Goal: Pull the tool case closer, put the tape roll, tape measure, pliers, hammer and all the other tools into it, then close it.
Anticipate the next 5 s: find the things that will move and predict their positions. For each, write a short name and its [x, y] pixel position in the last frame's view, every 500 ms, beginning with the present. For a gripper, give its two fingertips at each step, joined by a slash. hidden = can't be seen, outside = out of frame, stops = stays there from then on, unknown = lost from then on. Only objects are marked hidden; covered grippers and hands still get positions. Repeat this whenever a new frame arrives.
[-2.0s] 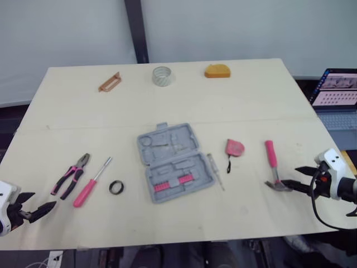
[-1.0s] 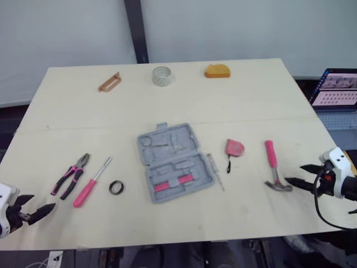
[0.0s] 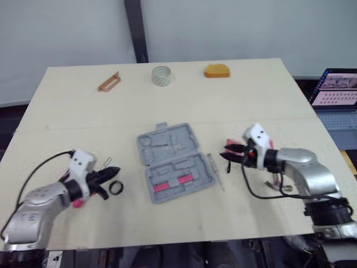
grey tool case: [175, 162] [175, 162] [174, 163] [174, 163] [173, 172] [175, 186] [174, 197] [175, 208] [176, 213] [177, 214] [177, 216]
left gripper: [119, 168]/[120, 169] [138, 167]/[138, 169] [142, 166]/[143, 168] [146, 165]/[147, 166] [145, 171]/[146, 173] [146, 184]/[146, 185] [144, 195]/[145, 196] [145, 202]/[145, 203] [146, 207]/[146, 208] [146, 209]/[146, 210] [146, 211]/[146, 212]
right gripper: [224, 147]/[219, 154] [209, 147]/[209, 148] [204, 149]/[204, 150] [199, 151]/[199, 153] [198, 160]/[198, 162] [200, 176]/[200, 178] [201, 188]/[201, 189] [202, 200]/[202, 201] [204, 205]/[204, 206] [204, 206]/[204, 207] [205, 208]/[205, 209]

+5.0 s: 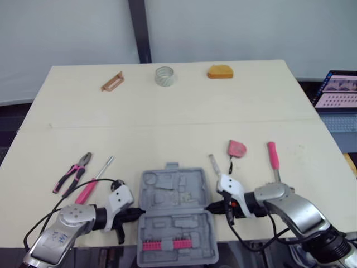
left gripper: [146, 211]/[146, 212] [144, 211]/[144, 213] [137, 213]/[137, 215] [54, 186]/[75, 193] [5, 201]/[32, 202] [30, 194]/[54, 202] [104, 178]/[112, 198] [114, 185]/[120, 199] [115, 185]/[122, 198] stops
right gripper: [205, 208]/[205, 209] [206, 207]/[206, 209] [214, 203]/[214, 205] [278, 175]/[268, 186] [313, 170]/[297, 179] [297, 162]/[284, 174] [202, 158]/[204, 186] [188, 162]/[190, 190] [184, 164]/[186, 192] stops

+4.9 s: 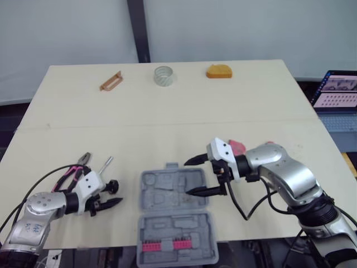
black tape roll: [113, 186] [117, 186] [118, 188] [118, 188] [118, 188] [120, 187] [122, 181] [140, 178] [151, 178] stops
left gripper: [115, 185]/[123, 198] [119, 186]/[125, 198] [122, 190]/[123, 192] [122, 189]/[123, 192] [123, 189]/[126, 195] [124, 190]/[125, 192] [126, 184]/[127, 186] [143, 180]/[144, 182] [154, 179]/[154, 182] stops
right gripper: [184, 165]/[185, 193] [183, 165]/[185, 193] [182, 165]/[184, 193] [182, 165]/[184, 193] [182, 165]/[184, 193] [182, 165]/[184, 193] [183, 161]/[184, 189] [192, 154]/[190, 181] [199, 151]/[193, 177] stops

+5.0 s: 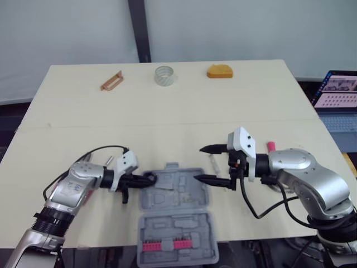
left gripper: [153, 181]/[154, 183] [153, 176]/[156, 184] [155, 167]/[157, 178] [155, 176]/[156, 178] [156, 177]/[157, 179] [156, 178]/[157, 180] [156, 178]/[157, 180] [102, 178]/[104, 181] [43, 184]/[56, 188] [14, 190]/[41, 195] [75, 168]/[94, 181]
right gripper: [199, 150]/[193, 176] [198, 150]/[193, 176] [198, 149]/[192, 176] [198, 148]/[192, 175] [198, 148]/[192, 175] [198, 148]/[192, 175] [199, 148]/[193, 175] [241, 157]/[232, 178] [289, 168]/[274, 181] [316, 173]/[297, 180] [274, 160]/[255, 167]

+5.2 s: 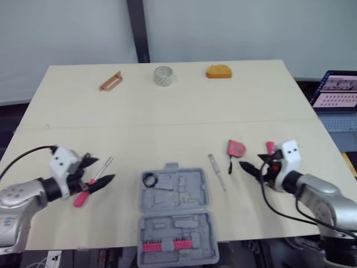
pink tape measure: [235, 149] [235, 149] [235, 149] [239, 161] [242, 173] [244, 191] [245, 205] [245, 208] stops
left gripper: [99, 159]/[115, 175] [157, 156]/[167, 180] [166, 157]/[174, 181] [170, 163]/[176, 189] [174, 169]/[178, 196] [175, 178]/[177, 207] [174, 184]/[174, 214] [175, 184]/[175, 215] [178, 185]/[177, 217] [180, 186]/[179, 219] [180, 187]/[179, 220]
right gripper: [257, 155]/[239, 162] [239, 158]/[233, 162] [230, 163]/[227, 165] [236, 176]/[233, 178] [242, 190]/[239, 190] [247, 208]/[244, 208] [246, 221]/[242, 222] [254, 212]/[250, 230] [255, 201]/[254, 229] [245, 194]/[250, 222] [242, 194]/[247, 221]

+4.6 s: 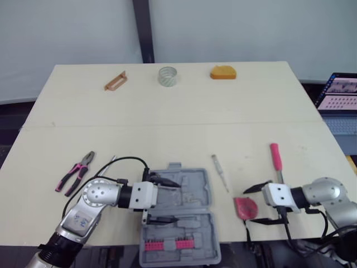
pink tape measure: [245, 208] [245, 208] [246, 205] [246, 201] [235, 194] [216, 187] [197, 180] [195, 180] stops
left gripper: [181, 186]/[180, 219] [180, 187]/[179, 220] [180, 186]/[179, 219] [180, 185]/[180, 217] [175, 181]/[177, 212] [168, 177]/[173, 205] [161, 172]/[169, 198] [162, 171]/[170, 197] [163, 171]/[171, 197] [163, 172]/[171, 199] [163, 174]/[171, 201]
right gripper: [243, 193]/[249, 220] [242, 194]/[247, 221] [242, 192]/[247, 217] [243, 189]/[247, 213] [232, 184]/[236, 206] [214, 177]/[217, 197] [195, 171]/[199, 189] [193, 171]/[196, 189] stops

